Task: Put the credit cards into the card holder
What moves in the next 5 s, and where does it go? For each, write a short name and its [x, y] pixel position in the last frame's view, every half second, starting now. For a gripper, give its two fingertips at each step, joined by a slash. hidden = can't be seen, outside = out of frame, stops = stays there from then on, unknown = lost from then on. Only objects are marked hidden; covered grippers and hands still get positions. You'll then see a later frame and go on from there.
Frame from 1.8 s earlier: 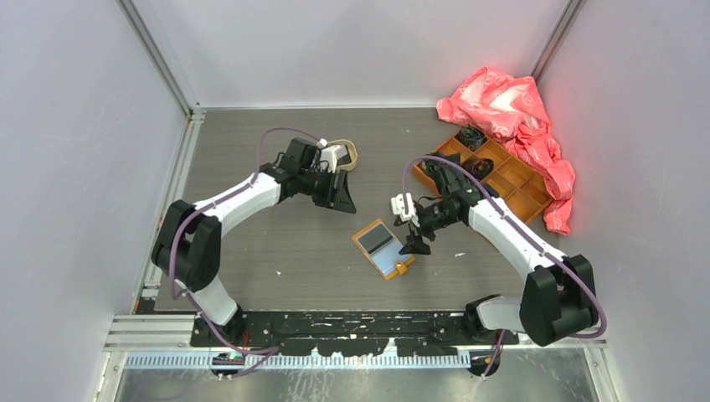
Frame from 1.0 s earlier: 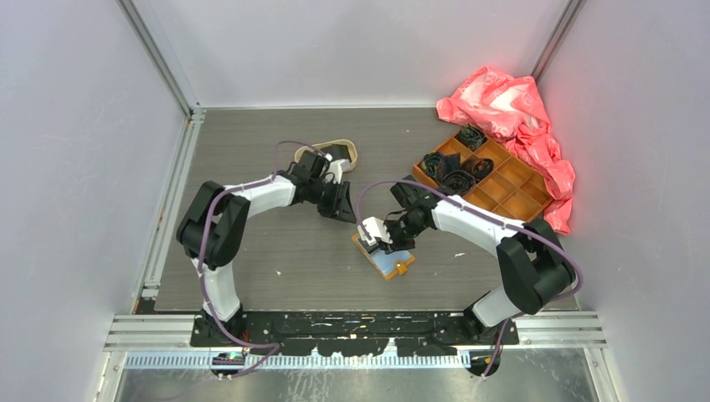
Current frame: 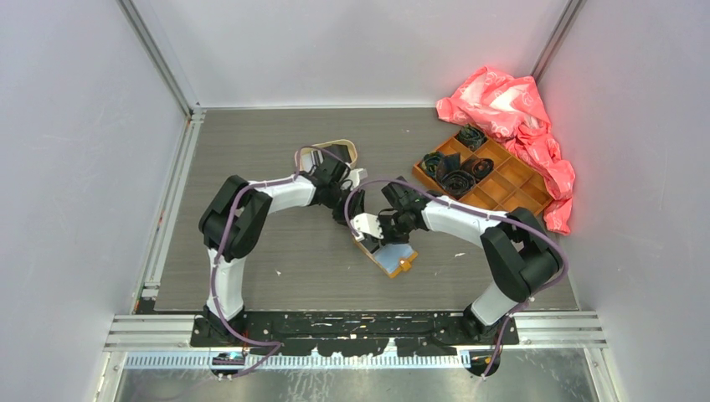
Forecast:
robot's left gripper: [363, 230]/[368, 230] [362, 232]/[367, 232] [353, 231]/[358, 232] [356, 236]/[360, 236] [358, 239]/[363, 239] [359, 241]/[362, 241] [352, 237]/[356, 237] [351, 232]/[357, 233] [356, 235]/[361, 236] [356, 236]/[360, 237] [333, 185]/[341, 186]
robot's right gripper: [385, 242]/[385, 242] [388, 238]/[388, 238] [389, 243]/[389, 243] [384, 240]/[384, 240] [384, 232]/[384, 232] [391, 228]/[391, 227] [388, 222]/[388, 222] [390, 225]/[390, 225] [385, 227]/[385, 227] [385, 224]/[385, 224] [400, 192]/[404, 188]

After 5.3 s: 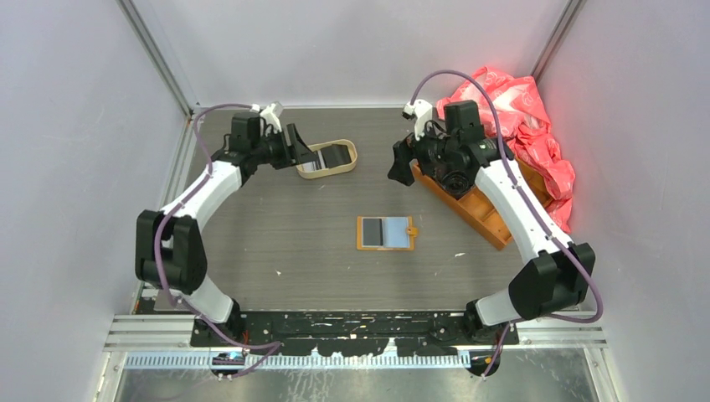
robot's left gripper: [304, 161]/[318, 158] [307, 159]/[320, 153] [309, 160]/[323, 153] [308, 159]/[322, 151] [311, 160]/[325, 151] [320, 159]/[330, 150] [326, 157]/[334, 148] [322, 163]/[332, 154] [314, 164]/[326, 155] [314, 156]/[324, 148] [314, 156]/[325, 149]
robot's right gripper: [389, 176]/[409, 157] [389, 198]/[406, 182] [387, 200]/[404, 186] [387, 202]/[403, 188] stops

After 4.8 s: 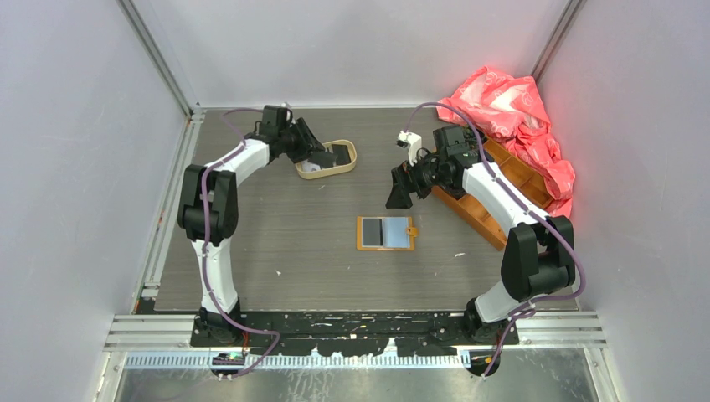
black credit card: [321, 159] [314, 161] [311, 162] [310, 163] [309, 163] [309, 163] [308, 161] [307, 160] hidden hidden [340, 193]
robot's left gripper: [313, 156]/[323, 148] [312, 155]/[325, 149] [314, 154]/[332, 155] [311, 159]/[328, 161] [311, 160]/[327, 162] [312, 160]/[324, 162] [307, 157]/[317, 159] [306, 159]/[310, 160] [303, 155]/[304, 155] [303, 147]/[304, 148] [333, 193]/[334, 194]
robot's right gripper: [387, 206]/[401, 192] [387, 207]/[401, 193] [387, 207]/[401, 194] [387, 208]/[401, 194] [387, 207]/[401, 194] [387, 208]/[401, 194] [387, 208]/[401, 194] [387, 208]/[401, 194] [387, 208]/[401, 195] [387, 209]/[401, 195] [389, 224]/[394, 200]

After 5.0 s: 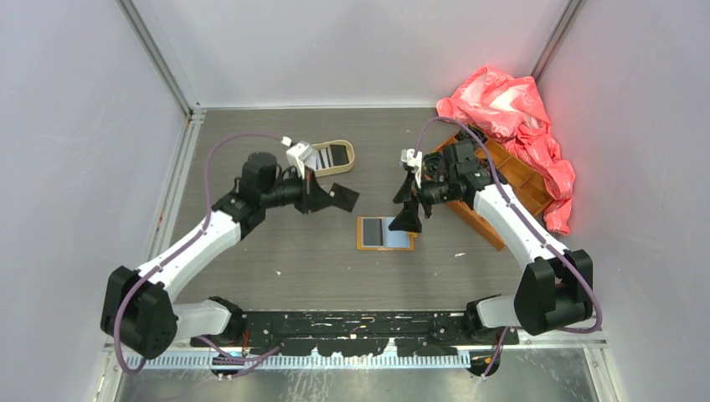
black credit card: [344, 198] [359, 230] [364, 232] [364, 227] [356, 214] [359, 214] [360, 215] [355, 215] [359, 227] [367, 235] [369, 231]
robot's left gripper: [335, 200]/[335, 200] [349, 232]/[350, 232] [358, 237]/[358, 238] [345, 224]/[355, 242] [344, 213]/[351, 223] [355, 202]/[356, 205] [354, 205]/[354, 208] [346, 204]/[346, 205] [350, 227]/[351, 227] [367, 228]/[368, 228] [371, 222]/[372, 221]
robot's right gripper: [389, 226]/[393, 201] [379, 247]/[375, 225] [373, 245]/[371, 233] [370, 234]/[370, 234] [362, 220]/[362, 220] [362, 219]/[362, 219] [363, 221]/[363, 221] [368, 229]/[368, 219] [405, 230]/[409, 217] [420, 230]/[424, 222] [413, 229]/[417, 223]

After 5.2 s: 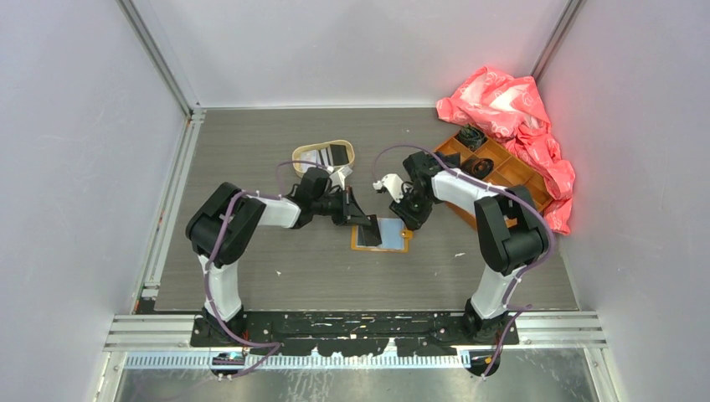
robot's right gripper: [410, 230]/[414, 224] [407, 230]/[410, 224] [405, 230]/[408, 225] [403, 230]/[407, 225] [403, 230]/[406, 225] [403, 231]/[406, 225] [401, 232]/[404, 226] [401, 232]/[404, 226] [401, 225]/[407, 213] [364, 236]/[364, 235] [356, 234]/[356, 234]

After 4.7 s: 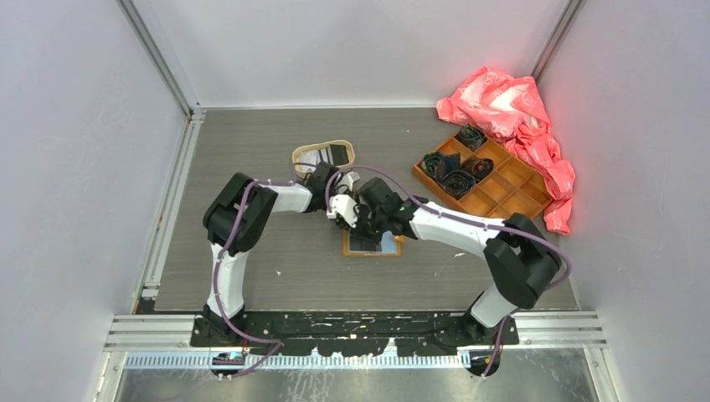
black credit card: [373, 237] [374, 237] [377, 237] [382, 238] stops
robot's left gripper: [371, 232]/[372, 232] [371, 232]/[372, 232] [371, 232]/[373, 231] [368, 230]/[372, 228] [358, 219]/[362, 217] [346, 232]/[349, 231] [331, 214]/[336, 214] [303, 194]/[312, 183] [296, 185]/[302, 167] [301, 190]/[312, 177] [308, 191]/[326, 183]
robot's right gripper: [358, 238]/[358, 237] [359, 235]/[359, 234] [364, 233]/[364, 232] [377, 235]/[377, 234] [379, 236]/[379, 234] [372, 239]/[373, 238] [376, 238]/[378, 234] [386, 223]/[390, 215] [394, 219]/[398, 211] [412, 214]/[417, 207] [409, 214]/[415, 207]

